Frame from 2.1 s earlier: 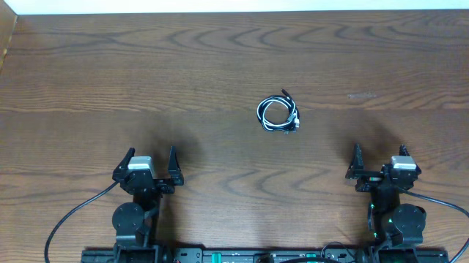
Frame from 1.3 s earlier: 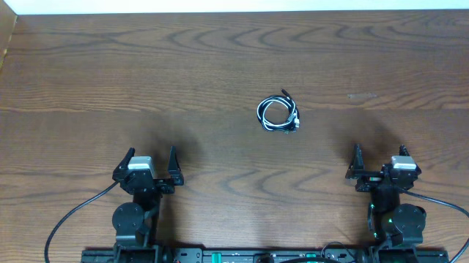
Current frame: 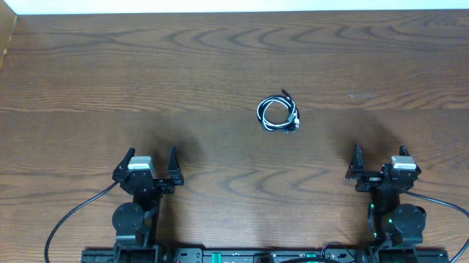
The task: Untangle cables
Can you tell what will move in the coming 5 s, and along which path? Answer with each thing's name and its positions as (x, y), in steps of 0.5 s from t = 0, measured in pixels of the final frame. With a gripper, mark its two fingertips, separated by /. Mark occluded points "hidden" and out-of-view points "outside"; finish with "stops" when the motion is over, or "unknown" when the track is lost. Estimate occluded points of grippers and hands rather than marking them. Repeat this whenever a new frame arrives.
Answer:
robot's left gripper: (134, 149)/(173, 148) (134, 149)/(173, 148) (134, 149)/(173, 149) (132, 162)/(171, 161) (134, 162)/(174, 161) (124, 150)/(168, 152) (132, 150)/(176, 154) (133, 149)/(176, 153) (141, 144)/(184, 155) (157, 122)/(197, 140) (169, 111)/(203, 124)
robot's right gripper: (357, 146)/(399, 148) (357, 146)/(399, 148) (357, 146)/(399, 148) (357, 146)/(399, 148) (335, 152)/(374, 143) (352, 180)/(399, 164) (360, 179)/(410, 163) (348, 149)/(392, 136) (345, 145)/(388, 131) (345, 148)/(388, 134) (353, 140)/(376, 133)

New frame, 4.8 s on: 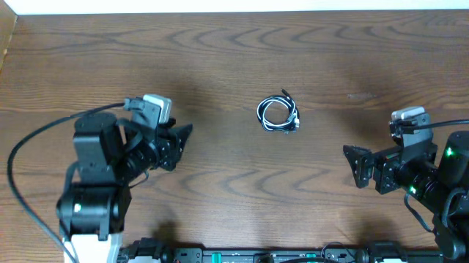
robot's left gripper: (176, 120)/(191, 127) (180, 94)/(211, 107) (226, 109)/(246, 130) (234, 113)/(262, 136) (242, 116)/(273, 133) (245, 118)/(278, 132) (252, 107)/(284, 120) (257, 105)/(289, 117) (262, 108)/(290, 120) (258, 106)/(285, 119) (256, 106)/(278, 116)
robot's right gripper: (345, 146)/(388, 133) (339, 133)/(378, 123) (327, 112)/(363, 102) (327, 104)/(361, 98) (333, 108)/(365, 111) (337, 107)/(370, 112) (329, 102)/(363, 104) (327, 100)/(360, 98) (317, 112)/(347, 107) (324, 116)/(355, 115) (326, 117)/(358, 117)

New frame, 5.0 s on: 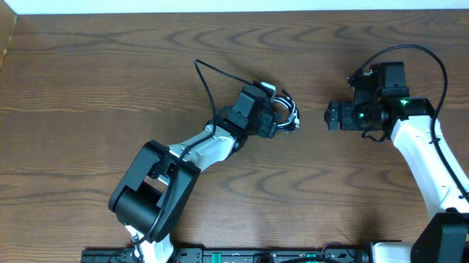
black cable: (278, 113) (278, 113) (278, 114) (277, 117) (268, 105) (278, 105) (285, 109) (292, 107) (299, 95) (306, 83) (310, 95)
white cable: (278, 113) (278, 113) (278, 115) (277, 118) (268, 104) (277, 105) (285, 110) (292, 108) (299, 96) (306, 84) (311, 95)
robot's left gripper: (256, 106)/(278, 116) (255, 111)/(274, 119) (259, 114)/(265, 117) (260, 115)/(261, 116) (258, 93)/(260, 93) (274, 96)/(275, 96) (283, 100)/(284, 100) (284, 95)/(286, 95) (268, 109)/(270, 110) (265, 110)/(267, 111) (265, 111)/(267, 112)
robot's right gripper: (326, 117)/(358, 117) (327, 122)/(359, 123) (327, 123)/(359, 124) (326, 124)/(359, 124) (303, 122)/(332, 120) (296, 117)/(311, 117) (288, 112)/(303, 113) (304, 118)/(304, 118) (304, 121)/(304, 121) (334, 96)/(334, 96) (335, 87)/(335, 87)

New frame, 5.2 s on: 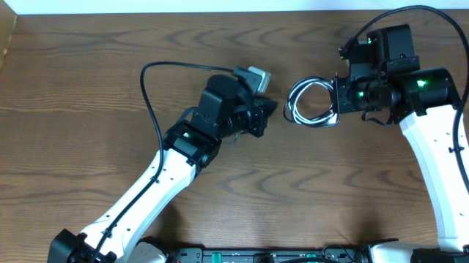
black cable: (311, 102) (309, 106) (307, 105) (315, 110) (326, 119) (337, 126) (342, 130) stops
white cable: (312, 102) (309, 106) (307, 106) (314, 110) (324, 117) (333, 124) (341, 129) stops
robot's left gripper: (273, 102)/(277, 104) (281, 99)/(288, 104) (285, 109)/(286, 109) (286, 111)/(287, 112) (282, 116)/(283, 117) (239, 101)/(240, 101) (238, 103)/(240, 104) (237, 110)/(238, 110) stops
robot's right gripper: (334, 95)/(334, 95) (327, 101)/(327, 101) (326, 99)/(326, 99) (334, 97)/(334, 97) (353, 102)/(353, 102) (373, 108)/(379, 110) (341, 120)/(360, 124) (329, 136)/(346, 140) (322, 143)/(338, 147) (320, 143)/(325, 143) (284, 145)/(286, 144)

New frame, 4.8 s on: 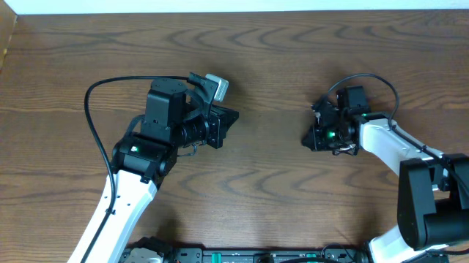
black cable: (344, 131) (344, 131) (344, 131) (344, 131) (344, 132) (316, 128) (290, 133) (291, 167) (292, 175) stops
white cable: (343, 131) (343, 131) (343, 131) (344, 130) (344, 131) (316, 128) (291, 133) (290, 162) (291, 171) stops
robot's left gripper: (236, 113)/(238, 114) (236, 116)/(237, 117) (235, 119)/(236, 120) (235, 120)/(236, 121) (234, 122)/(236, 123) (234, 122)/(236, 123) (234, 124)/(235, 125) (245, 119)/(250, 123) (248, 119)/(253, 123) stops
robot's right gripper: (300, 142)/(302, 142) (290, 149)/(295, 148) (311, 131)/(319, 128) (329, 131)/(339, 129) (326, 138)/(334, 137) (304, 135)/(304, 135) (285, 115)/(285, 115) (290, 119)/(290, 119) (317, 145)/(325, 145) (313, 176)/(323, 177) (310, 184)/(321, 186)

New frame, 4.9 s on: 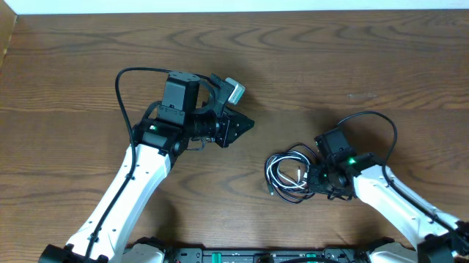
black cable: (292, 175) (299, 156) (306, 137) (308, 113) (317, 86) (297, 114) (295, 110) (314, 115) (314, 123) stops
white cable: (291, 172) (298, 153) (304, 135) (301, 115) (307, 94) (289, 107) (288, 106) (315, 107) (314, 111) stops
robot's left gripper: (248, 119)/(253, 123) (248, 119)/(253, 123) (248, 122)/(252, 126) (251, 120)/(256, 123) (257, 122)/(262, 126) (257, 122)/(262, 126) (257, 123)/(261, 127) (257, 123)/(261, 127) (257, 123)/(261, 127) (250, 123)/(255, 127) (247, 124)/(252, 128)
robot's right gripper: (310, 184)/(321, 186) (308, 175)/(308, 175) (302, 113)/(302, 113) (313, 78)/(313, 78) (339, 52)/(339, 52) (290, 64)/(290, 64) (329, 58)/(329, 58) (368, 72)/(369, 72) (354, 68)/(368, 68) (311, 84)/(327, 82) (282, 93)/(298, 91)

